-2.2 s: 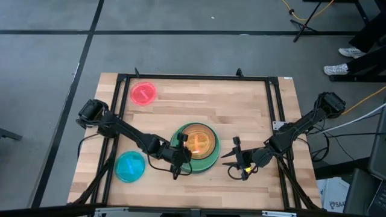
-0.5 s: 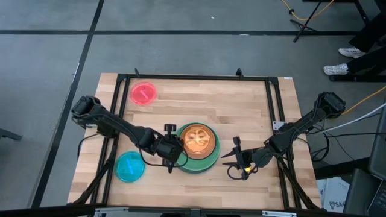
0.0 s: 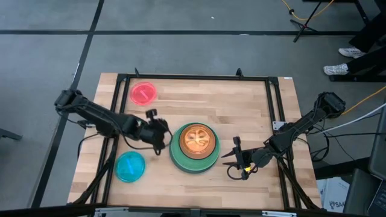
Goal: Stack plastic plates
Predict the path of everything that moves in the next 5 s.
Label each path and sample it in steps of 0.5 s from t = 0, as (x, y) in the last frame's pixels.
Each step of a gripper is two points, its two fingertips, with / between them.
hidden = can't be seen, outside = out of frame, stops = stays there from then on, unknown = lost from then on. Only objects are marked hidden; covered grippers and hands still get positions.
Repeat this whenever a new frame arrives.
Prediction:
translucent pink plate: (143, 93) (143, 93) (143, 93) (143, 93) (143, 93) (142, 92) (142, 90) (144, 91) (148, 98) (166, 108) (191, 132)
robot's left gripper: (166, 125)/(167, 130) (153, 114)/(155, 117) (149, 109)/(152, 112) (147, 105)/(149, 108) (147, 101)/(149, 104) (146, 98)/(148, 101) (146, 98)/(148, 99) (150, 101)/(150, 101) (152, 108)/(152, 108) (165, 120)/(165, 120) (183, 141)/(183, 141)

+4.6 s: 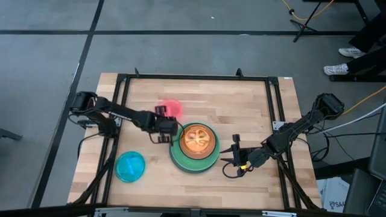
translucent pink plate: (170, 110) (196, 137) stops
translucent blue plate: (130, 166) (130, 166) (130, 166) (130, 166) (130, 166) (130, 166) (130, 166) (130, 166) (130, 164) (132, 159) (144, 153)
robot's left gripper: (169, 123)/(169, 123) (187, 147)/(187, 147) (189, 149)/(189, 150) (179, 154)/(178, 159) (165, 174)/(165, 178) (169, 166)/(171, 172) (161, 176)/(163, 183) (139, 176)/(143, 183) (135, 171)/(139, 177) (137, 173)/(137, 174) (143, 166)/(143, 166)

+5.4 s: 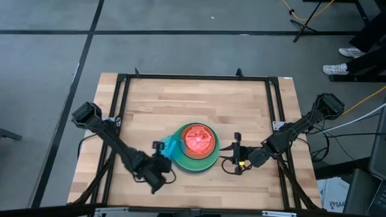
translucent blue plate: (170, 148) (194, 139) (197, 139) stops
robot's left gripper: (166, 160)/(166, 160) (188, 148)/(188, 148) (193, 148)/(192, 150) (189, 148)/(187, 152) (180, 123)/(179, 128) (163, 116)/(163, 118) (158, 116)/(158, 116) (156, 116)/(156, 116) (154, 116)/(154, 116) stops
robot's right gripper: (220, 156)/(220, 151) (220, 156)/(220, 150) (221, 158)/(220, 153) (219, 153)/(219, 147) (223, 133)/(223, 128) (234, 119)/(234, 119) (243, 116)/(243, 116) (243, 119)/(243, 119) stops

